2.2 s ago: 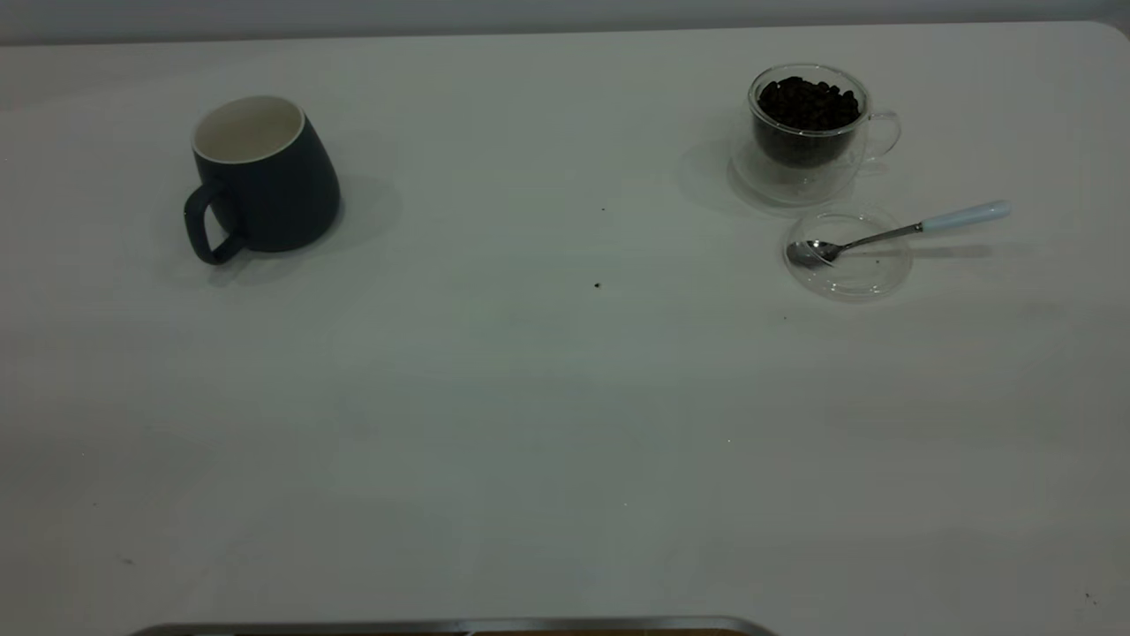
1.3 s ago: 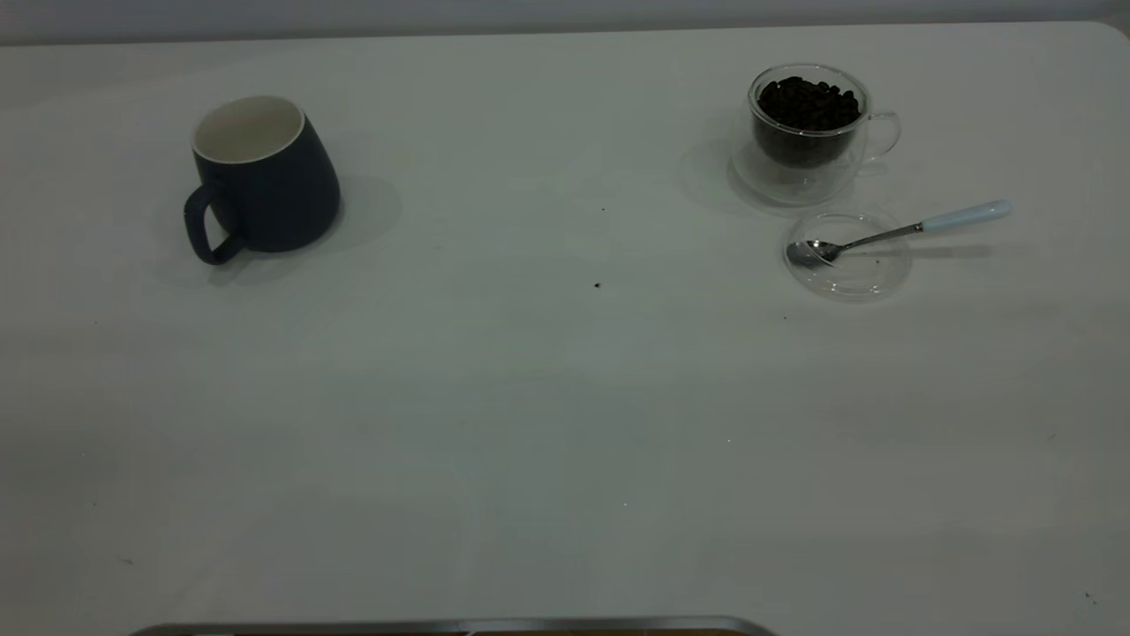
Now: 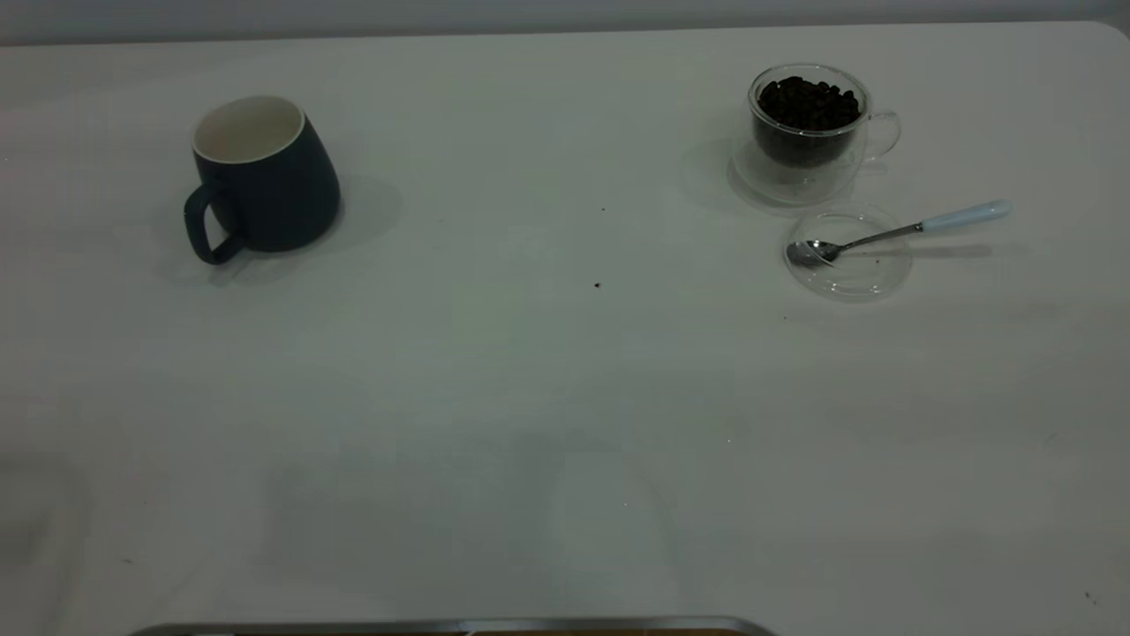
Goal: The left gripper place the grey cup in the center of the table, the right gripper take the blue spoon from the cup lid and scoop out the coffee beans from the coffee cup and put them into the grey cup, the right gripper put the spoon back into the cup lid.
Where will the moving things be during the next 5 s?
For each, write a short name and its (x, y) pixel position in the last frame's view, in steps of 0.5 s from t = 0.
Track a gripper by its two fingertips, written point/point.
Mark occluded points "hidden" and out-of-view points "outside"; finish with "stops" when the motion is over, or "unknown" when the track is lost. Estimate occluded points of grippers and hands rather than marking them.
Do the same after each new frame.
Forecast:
dark grey mug: (263, 178) (263, 178) (263, 178) (263, 178) (263, 178) (296, 178) (345, 176) (393, 175) (484, 181) (534, 182) (539, 182)
robot's left gripper: outside outside outside/(6, 149) (32, 133)/(82, 158) (62, 113)/(86, 155) (162, 142)/(164, 186) (237, 156)/(229, 202) (321, 148)/(316, 195) (425, 153)/(424, 200) (470, 148)/(474, 195) (426, 92)/(439, 135)

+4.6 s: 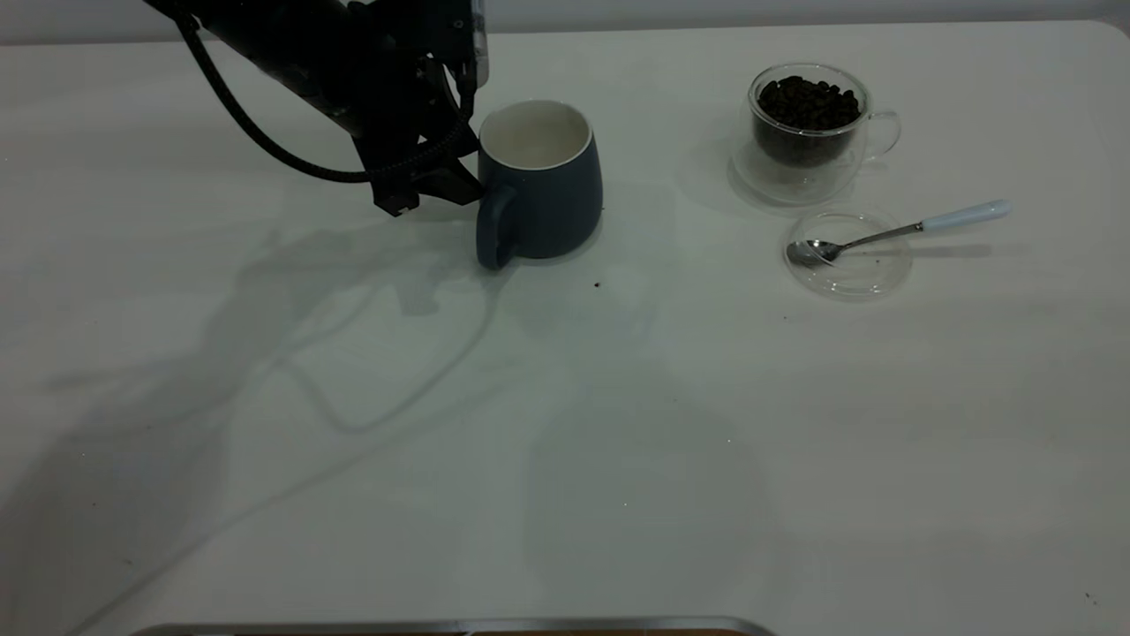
robot's left gripper: (471, 148)/(474, 195) (416, 71)/(430, 115) outside outside outside outside outside outside outside outside outside

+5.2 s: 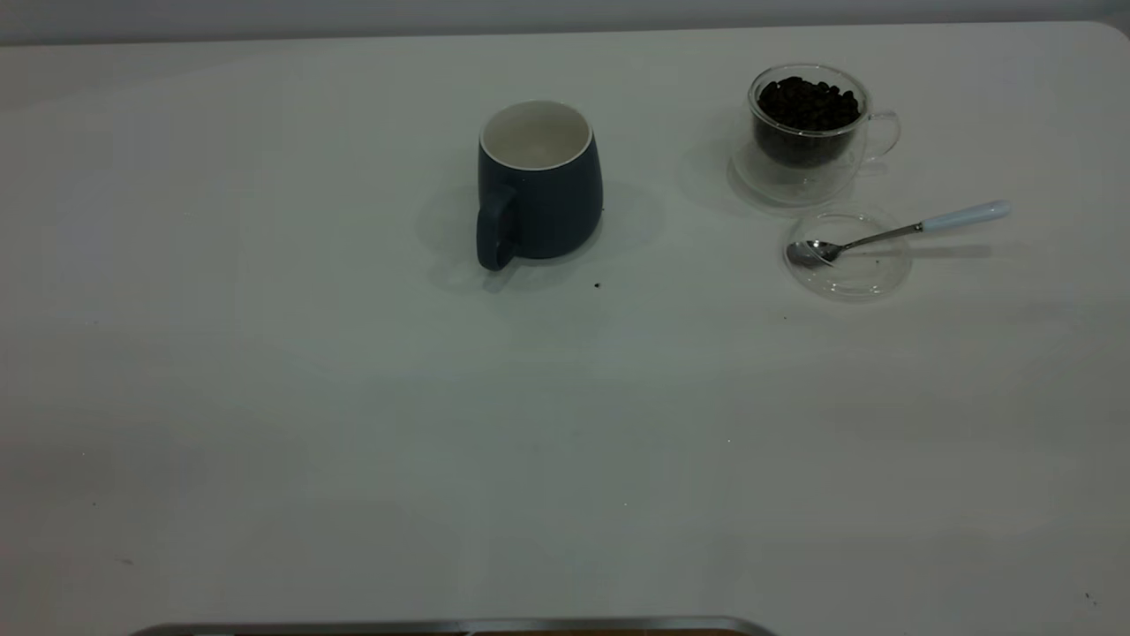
robot's right gripper: outside outside outside (1034, 81)/(1097, 94) (1037, 92)/(1076, 125) (1002, 160)/(1032, 194) (973, 184)/(999, 221) (948, 189)/(971, 227) (927, 195)/(948, 233) (931, 212)/(946, 238) (932, 214)/(935, 221)

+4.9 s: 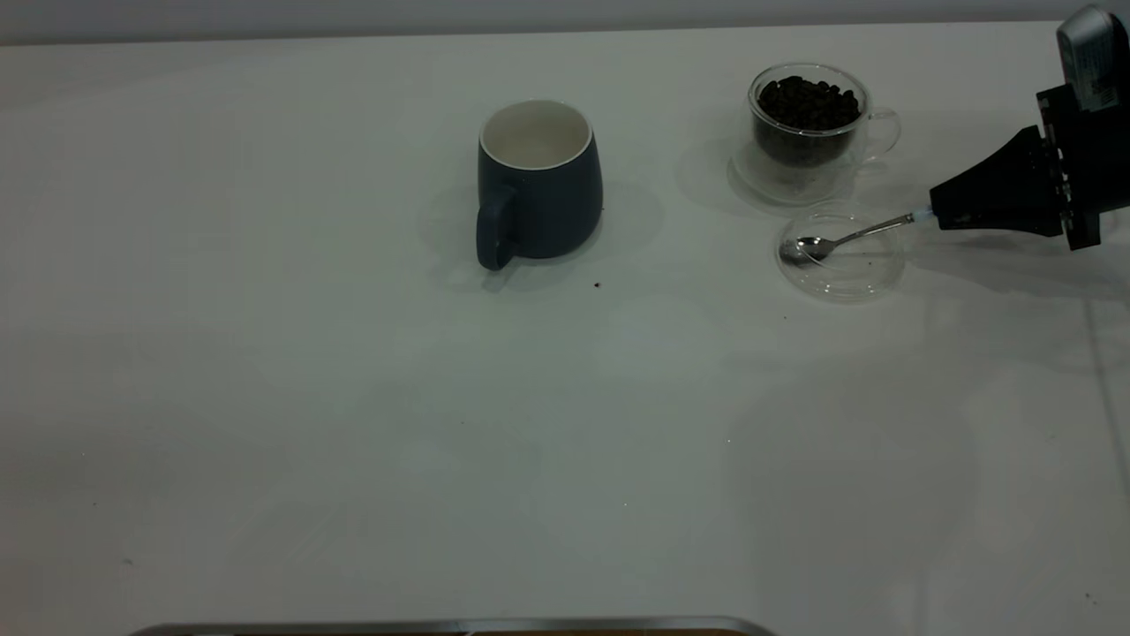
blue-handled spoon: (890, 224) (931, 168) (945, 42) (918, 45) (906, 80) (907, 88) (909, 86) (911, 70) (922, 52) (923, 48) (830, 55)
robot's right gripper: (932, 216)/(936, 225) (955, 177)/(958, 185) (1006, 15)/(1008, 24) (960, 20)/(963, 29) (940, 72)/(944, 81) (936, 82)/(939, 91) (935, 82)/(939, 91) (950, 71)/(953, 80) (976, 45)/(978, 56) (973, 42)/(974, 53) (876, 45)/(878, 56)

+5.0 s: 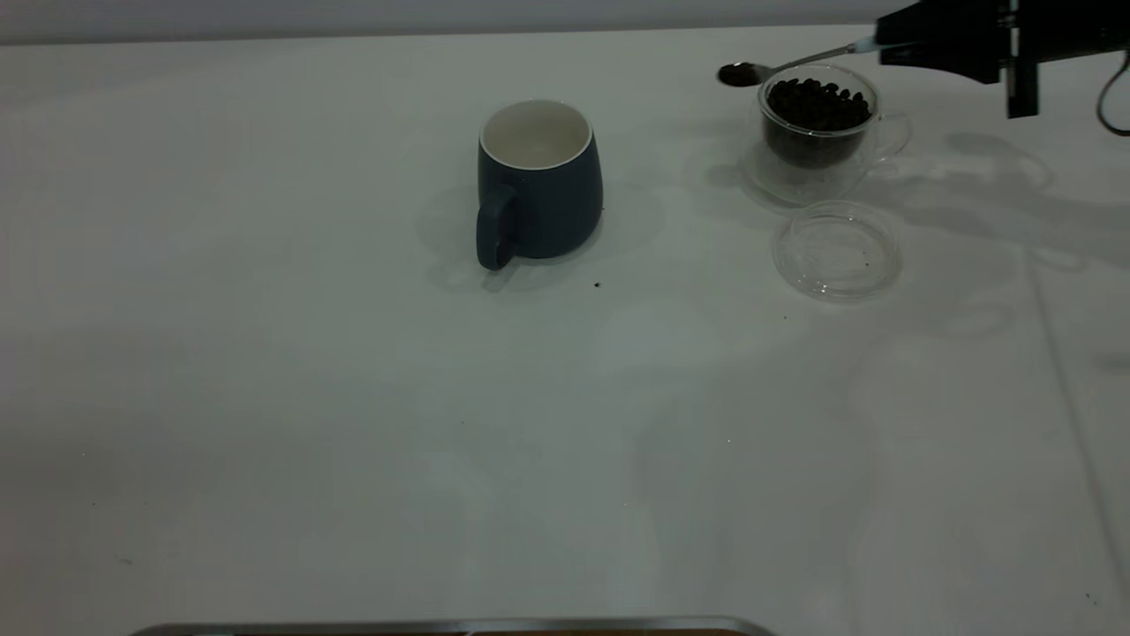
blue-handled spoon: (830, 55) (796, 51) (745, 42) (688, 45) (623, 64) (615, 71) (617, 76) (679, 57) (782, 22) (925, 11) (939, 153)
robot's right gripper: (876, 45)/(878, 56) (842, 42)/(844, 53) (822, 14)/(824, 26) (724, 14)/(727, 26) (664, 50)/(667, 61) (667, 55)/(671, 65) (668, 60)/(672, 67) (655, 44)/(659, 47) outside outside (991, 134)/(994, 140)

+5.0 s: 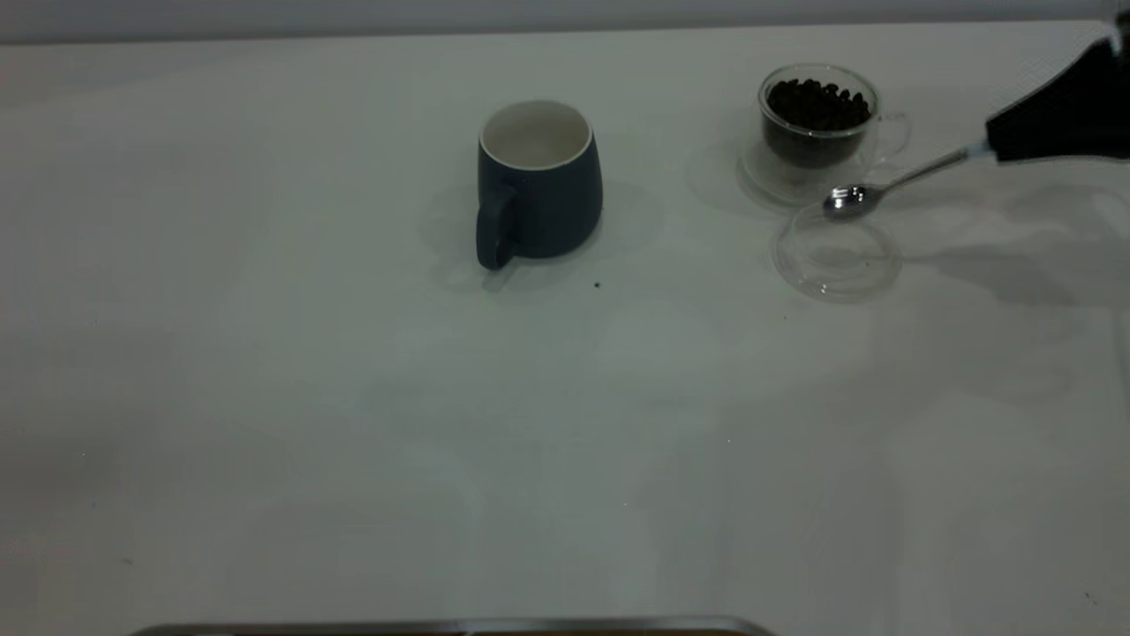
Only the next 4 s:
blue-handled spoon: (939, 164) (901, 223) (875, 224) (874, 235) stops
robot's right gripper: (988, 145)/(991, 151) (944, 209)/(947, 215) (913, 214)/(919, 224) (894, 217)/(927, 251) (921, 131)/(964, 151) outside outside outside outside

